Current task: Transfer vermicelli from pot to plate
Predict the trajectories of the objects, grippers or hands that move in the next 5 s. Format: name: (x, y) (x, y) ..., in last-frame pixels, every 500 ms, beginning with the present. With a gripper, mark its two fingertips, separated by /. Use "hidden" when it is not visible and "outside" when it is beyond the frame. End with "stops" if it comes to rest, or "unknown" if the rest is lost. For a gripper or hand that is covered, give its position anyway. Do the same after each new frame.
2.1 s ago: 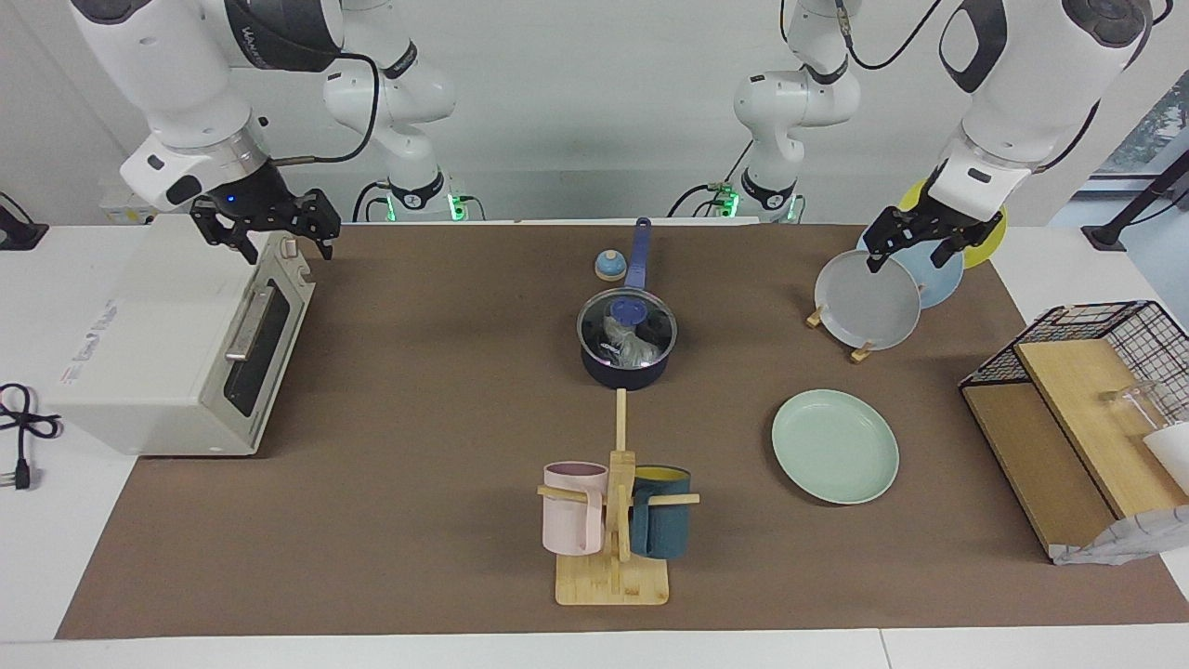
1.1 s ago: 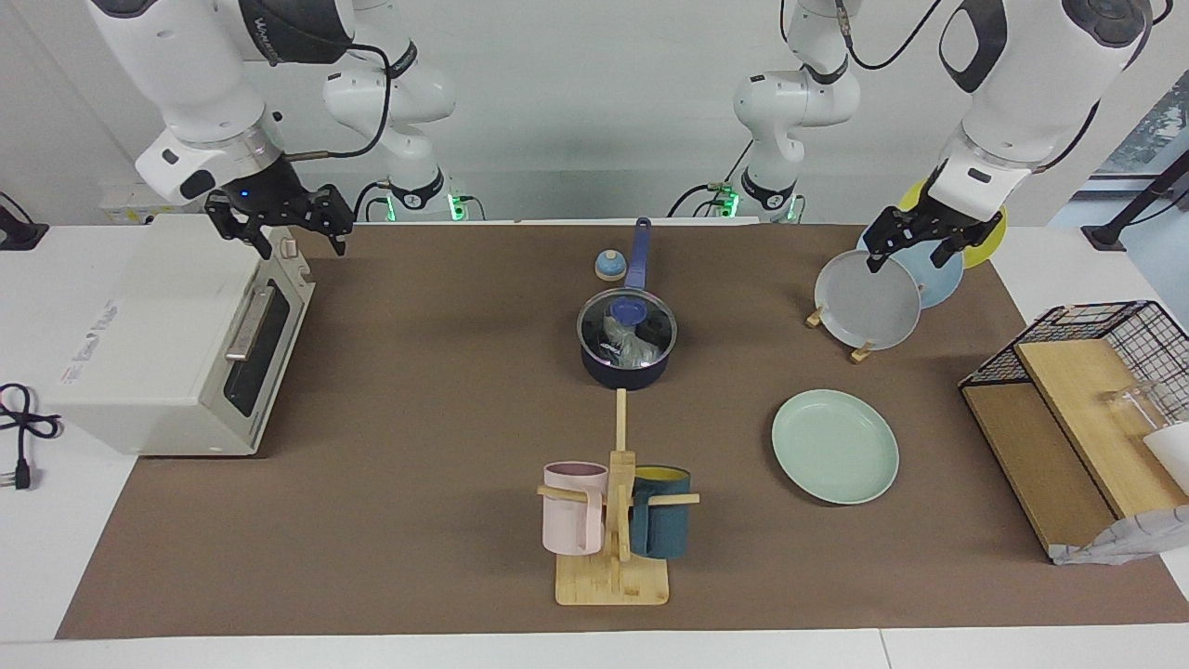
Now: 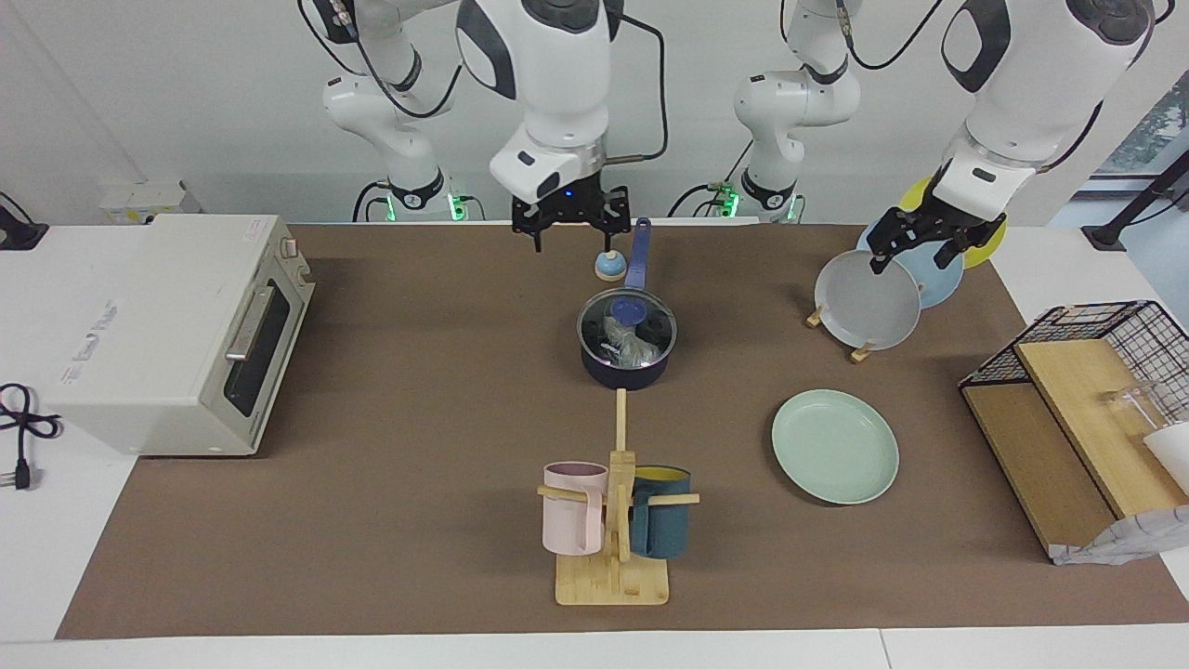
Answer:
glass lid with blue knob: (626, 327) (626, 327) (626, 327) (626, 327) (626, 327) (626, 327) (629, 329) (630, 329) (630, 326) (602, 330) (540, 351)
robot's left gripper: (880, 269)/(940, 262) (881, 270)/(941, 263) (882, 270)/(942, 263) (882, 271)/(942, 264) (883, 271)/(942, 264) (883, 271)/(943, 264) (883, 271)/(943, 264) (884, 272)/(944, 265) (885, 273)/(945, 266) (884, 274)/(944, 267) (818, 285)/(878, 279)
robot's right gripper: (539, 247)/(602, 247) (587, 286)/(645, 287) (601, 310)/(654, 312) (604, 315)/(655, 317) (605, 318)/(654, 320) (610, 317)/(654, 318) (612, 318)/(650, 319) (613, 318)/(648, 319) (613, 316)/(648, 317) (598, 309)/(636, 307) (515, 341)/(555, 337)

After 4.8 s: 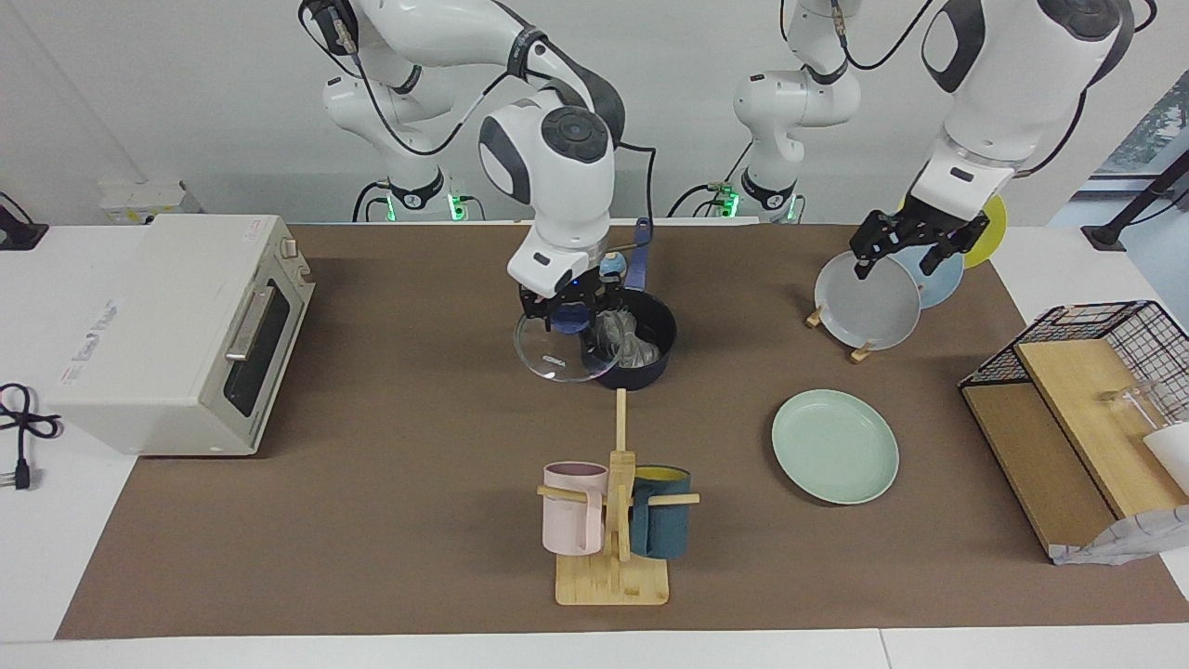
glass lid with blue knob: (567, 340) (501, 367) (435, 395) (407, 407) stops
white vermicelli bundle: (630, 340) (630, 340) (630, 340) (631, 343) (632, 344) (633, 346) (656, 338) (718, 347) (879, 431) (861, 446) (845, 459)
robot's left gripper: (870, 275)/(931, 269) (680, 313)/(735, 307) (614, 333)/(663, 329) (599, 343)/(646, 341) (605, 346)/(638, 346) (620, 349)/(633, 349) (651, 329)/(665, 329) (797, 346)/(812, 345) (874, 420)/(888, 419) (854, 444)/(868, 443) (838, 450)/(857, 450)
robot's right gripper: (556, 325)/(595, 322) (450, 366)/(491, 359) (396, 395)/(435, 385) (384, 399)/(421, 389) (387, 397)/(423, 387) (377, 399)/(429, 384) (345, 365)/(404, 352) (321, 289)/(388, 282) (318, 282)/(385, 276) (312, 275)/(380, 270) (306, 267)/(372, 267)

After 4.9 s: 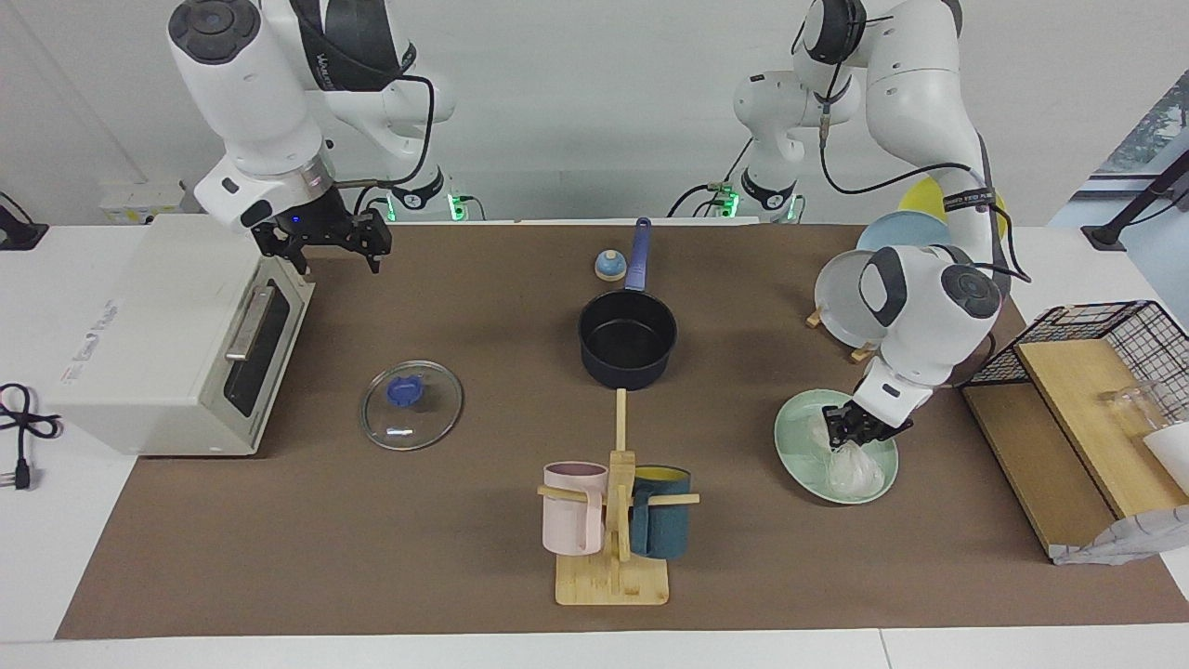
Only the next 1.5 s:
robot's left gripper: (840, 450)/(855, 450) (842, 418)/(896, 419) (884, 309)/(943, 302) (871, 264)/(929, 257)
robot's right gripper: (307, 269)/(374, 268) (277, 263)/(343, 262) (254, 250)/(320, 250) (255, 251)/(321, 250)

